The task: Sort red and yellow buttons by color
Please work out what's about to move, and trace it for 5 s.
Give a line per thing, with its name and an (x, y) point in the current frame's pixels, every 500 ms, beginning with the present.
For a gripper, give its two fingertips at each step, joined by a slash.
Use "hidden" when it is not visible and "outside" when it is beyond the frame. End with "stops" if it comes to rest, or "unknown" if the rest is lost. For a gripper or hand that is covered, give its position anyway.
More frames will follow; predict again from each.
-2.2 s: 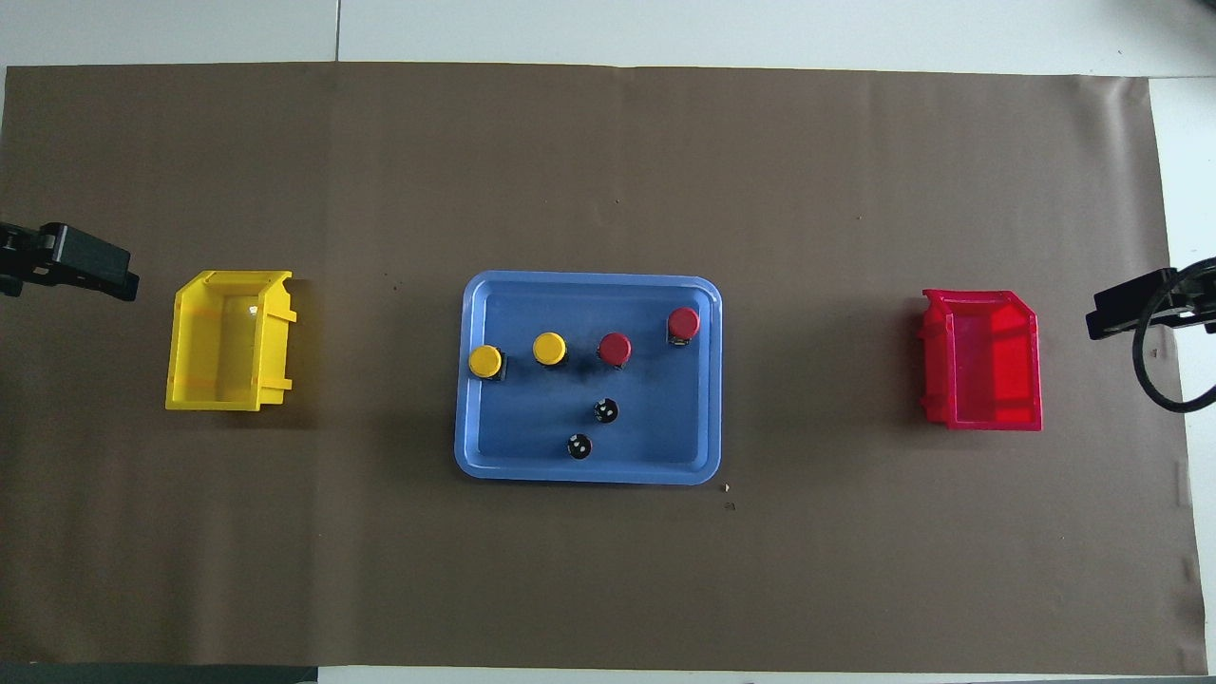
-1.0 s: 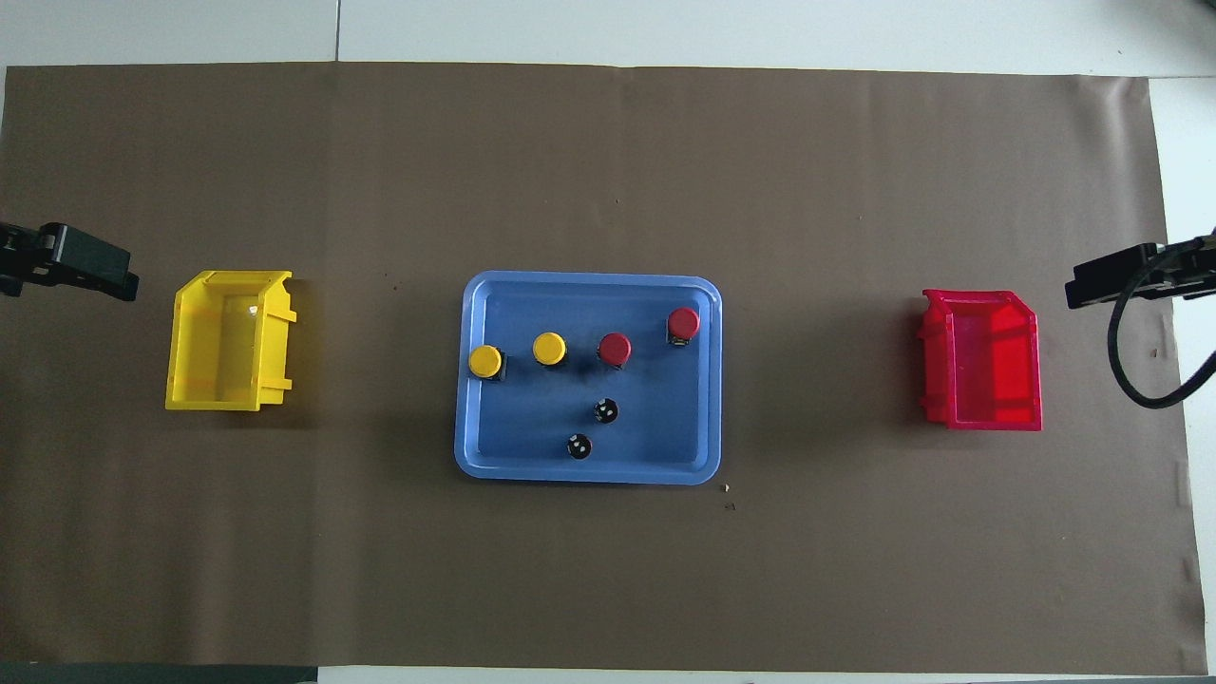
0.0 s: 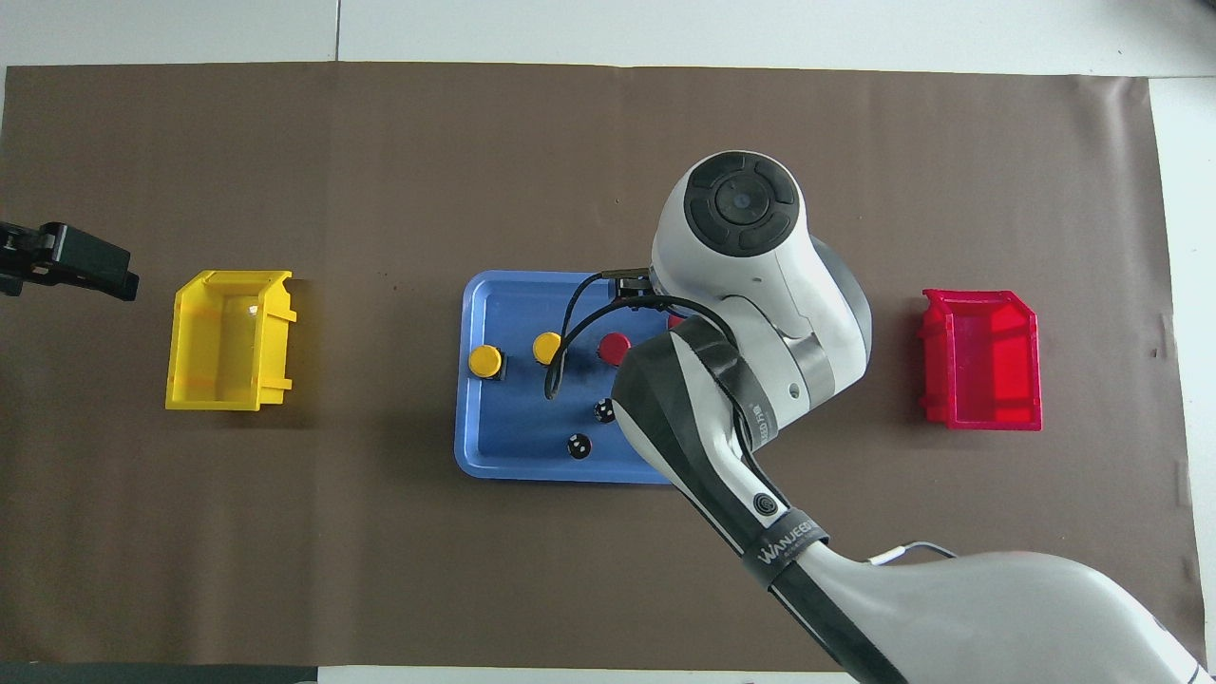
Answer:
red push button: (682, 325) hidden hidden hidden hidden (876, 321) (999, 372) (989, 386) stops
yellow push button: (486, 361) (486, 361) (486, 361) (486, 361) (486, 361) (486, 361) (486, 361) (486, 361) (486, 361) (428, 355) (299, 350)
robot's left gripper: (124, 287)/(15, 284) (124, 287)/(15, 284) (125, 284)/(16, 288) (126, 283)/(16, 289) (138, 276)/(29, 282) (400, 331)/(315, 338) (501, 354)/(429, 360) (512, 355)/(453, 360) (497, 355)/(466, 358) (470, 351)/(437, 356) (249, 334)/(211, 337)
robot's right gripper: (714, 296)/(638, 297) (726, 331)/(657, 332) (723, 325)/(664, 324) (709, 324)/(662, 325) (710, 305)/(679, 305) (939, 308)/(903, 313) (1026, 365)/(993, 371) (1014, 374)/(983, 380) (1000, 383)/(968, 390) (1050, 360)/(986, 377) (898, 302)/(813, 307)

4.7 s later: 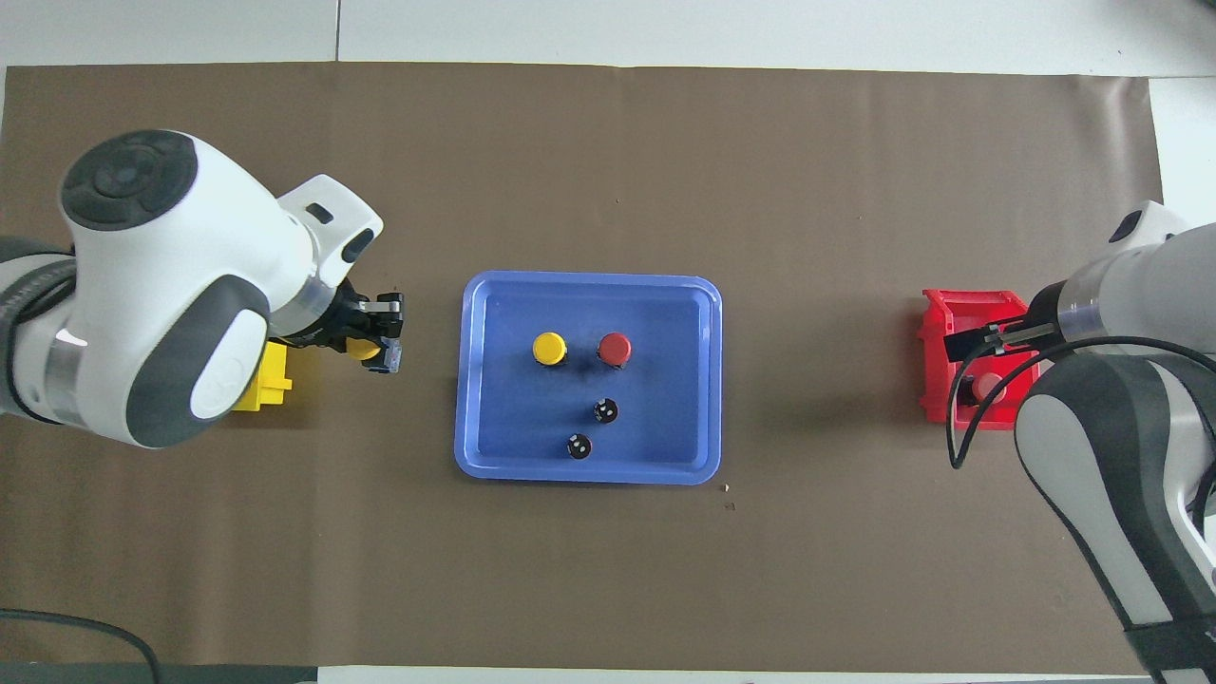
red push button: (614, 350) (614, 350) (614, 350) hidden hidden hidden (906, 293) (986, 315) (985, 336) stops
yellow push button: (371, 350) (236, 350) (210, 356) (219, 368) (225, 373) (226, 372) (226, 372) hidden hidden (226, 372) (226, 372)
robot's left gripper: (382, 336)/(346, 341) (208, 334)/(172, 337) (202, 347)/(169, 349) (228, 363)/(197, 366) (236, 358)/(185, 362) (149, 318)/(56, 317) (134, 295)/(24, 289) (487, 297)/(407, 305) (574, 326)/(502, 334) (575, 334)/(506, 343) (558, 335)/(529, 342)
robot's right gripper: (1034, 328)/(953, 345) (745, 302)/(660, 298) (646, 308)/(574, 303) (653, 331)/(594, 328) (645, 342)/(593, 341) (637, 339)/(607, 338) (899, 270)/(862, 275) (1042, 301)/(1010, 309) (1011, 323)/(981, 331) (1000, 328)/(966, 337) (1071, 301)/(996, 322)

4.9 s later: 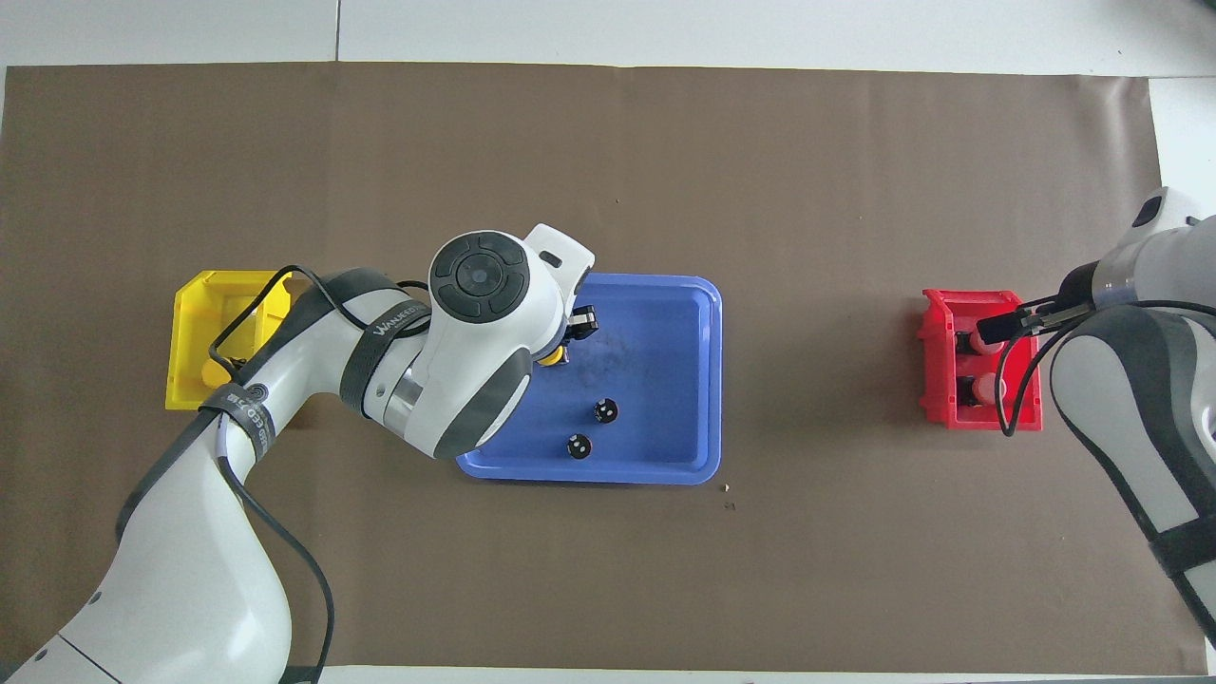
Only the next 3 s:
yellow push button: (549, 350) (441, 300) (287, 268) (210, 272) (219, 297) (228, 312) (228, 312)
robot's left gripper: (559, 335)/(529, 343) (494, 296)/(462, 304) (272, 245)/(235, 247) (206, 254)/(172, 254) (222, 284)/(190, 285) (235, 300)/(205, 301) (241, 294)/(195, 295)
robot's right gripper: (1057, 308)/(984, 329) outside/(1113, 317) outside/(1170, 313) outside/(1167, 312) stops

